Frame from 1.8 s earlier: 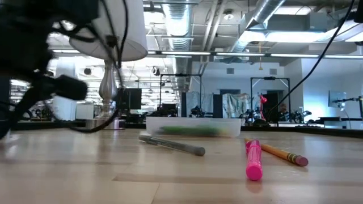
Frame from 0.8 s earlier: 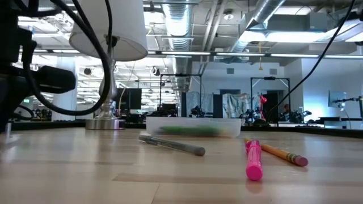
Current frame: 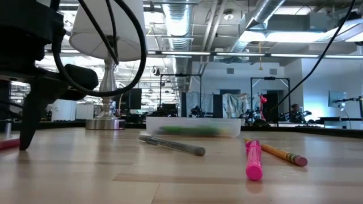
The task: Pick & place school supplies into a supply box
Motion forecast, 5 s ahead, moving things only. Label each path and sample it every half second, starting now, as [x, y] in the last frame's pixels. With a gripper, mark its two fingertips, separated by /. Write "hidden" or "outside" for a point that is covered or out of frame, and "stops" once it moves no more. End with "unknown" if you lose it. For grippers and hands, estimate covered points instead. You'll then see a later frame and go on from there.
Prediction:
red pen: [5, 145] [12, 147] [24, 147] [37, 145] [43, 143] [56, 136] [108, 105] [152, 93] [171, 101] [183, 104] [187, 120]
robot's left gripper: [30, 154]/outside [36, 159]/outside [32, 160]/[11, 163] [42, 158]/[36, 159] [44, 158]/[41, 158] [61, 139]/[60, 139] [116, 103]/[116, 103] [162, 91]/[162, 91] [172, 98]/[173, 97] [184, 107]/[185, 107] [187, 100]/[189, 101]
robot's right gripper: outside outside outside [353, 17]/[358, 21] [305, 37]/[311, 38] [278, 42]/[283, 42] [269, 46]/[274, 45] [255, 47]/[260, 48] [241, 45]/[248, 47] stops

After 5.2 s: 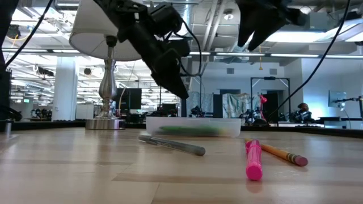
pink highlighter: [254, 159] [254, 159] [254, 159] [254, 159] [254, 159] [255, 160] [256, 160] [256, 160] [259, 160] [264, 160] [267, 160]
robot's left gripper: [186, 98]/[187, 98] [164, 91]/[162, 88] [136, 78]/[131, 75] [133, 72]/[129, 69] [131, 72]/[127, 69] [131, 72]/[127, 70] [131, 72]/[127, 70] [131, 72]/[127, 70] [132, 72]/[128, 69] stops
robot's right gripper: [241, 47]/[249, 51] [250, 66]/[261, 70] [262, 96]/[279, 100] [257, 113]/[280, 120] [276, 128]/[296, 132] [276, 157]/[297, 160] [272, 156]/[292, 158] [268, 155]/[286, 156] [257, 152]/[275, 153] [249, 150]/[264, 150] [250, 150]/[261, 150]

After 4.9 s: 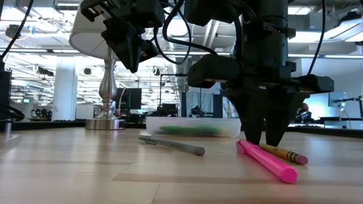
yellow pencil: [274, 151] [281, 150] [282, 150] [282, 146] [273, 100] [240, 84] [201, 97] [199, 112] [198, 120] [197, 128] [197, 128]
robot's left gripper: [134, 72]/[130, 69] [134, 72]/[130, 69] [136, 72]/[132, 69] [138, 71]/[134, 68] [128, 76]/[125, 74] [130, 55]/[128, 52] [126, 45]/[125, 43] [125, 44]/[125, 42] [127, 44]/[127, 43] [137, 38]/[135, 35] [160, 39]/[157, 36]
robot's right gripper: [248, 150]/[262, 150] [256, 150]/[258, 150] [260, 150]/[260, 150] [264, 143]/[264, 143] [261, 101]/[261, 101] [237, 85]/[237, 85] [201, 97]/[201, 97] [200, 111]/[200, 111] [198, 112]/[201, 111] [208, 62]/[211, 62] [239, 26]/[243, 28]

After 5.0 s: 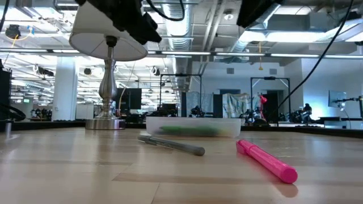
robot's left gripper: [160, 39]/[157, 36] [157, 61]/[153, 58] [158, 100]/[152, 99] [168, 111]/[160, 112] [183, 131]/[164, 134] [165, 148]/[152, 150] [156, 152]/[154, 153] [147, 157]/[146, 157] [145, 158]/[144, 158] [152, 151]/[148, 152] [152, 149]/[150, 150]
robot's right gripper: [239, 26]/[243, 28] [257, 22]/[263, 28] [261, 21]/[268, 29] [262, 23]/[270, 32] [262, 25]/[269, 33] [265, 27]/[272, 35] [264, 28]/[271, 35] [265, 28]/[272, 36] stops

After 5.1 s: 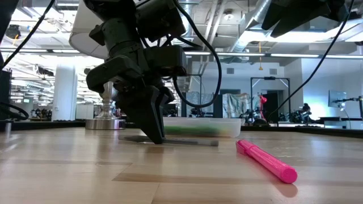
gray pen: [168, 141] [168, 141] [187, 113] [195, 101] [185, 107] [185, 113] [186, 120] [186, 126] stops
robot's left gripper: [152, 149]/[150, 150] [154, 147]/[153, 148] [180, 116]/[179, 116] [192, 101]/[192, 102] [182, 107]/[182, 108] [185, 106]/[186, 106] [183, 87]/[181, 81] [157, 43]/[152, 38] [129, 38]/[126, 35] [108, 39]/[106, 36] [108, 35]/[105, 32]
robot's right gripper: [265, 31]/[272, 38] [265, 30]/[272, 38] [266, 31]/[273, 38] [267, 30]/[274, 37] [269, 32]/[276, 39] [267, 33]/[274, 39] [256, 29]/[264, 37] [244, 64]/[258, 74] [247, 109]/[268, 117] [249, 122]/[271, 130] [241, 146]/[263, 154]

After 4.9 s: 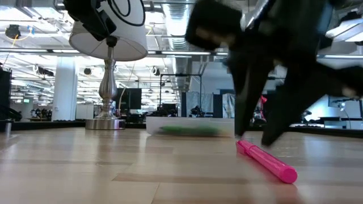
pink highlighter: [267, 160] [263, 163] [303, 159] [312, 152] [291, 144] [255, 136] [220, 100] [193, 95] [196, 104] [199, 113] [201, 120]
robot's left gripper: [108, 35]/[105, 32] [108, 35]/[106, 32] [108, 35]/[106, 32] [110, 36]/[107, 33] [129, 26]/[128, 23] [131, 27]/[131, 24] [129, 29]/[129, 26] [130, 29]/[129, 26] stops
robot's right gripper: [243, 135]/[265, 143] [251, 161]/[274, 168] [294, 174]/[301, 175] [304, 168]/[308, 167] [275, 145]/[276, 144] [248, 138]/[248, 137] [214, 100]/[214, 100] [189, 94]/[189, 94] [186, 98]/[187, 98] stops

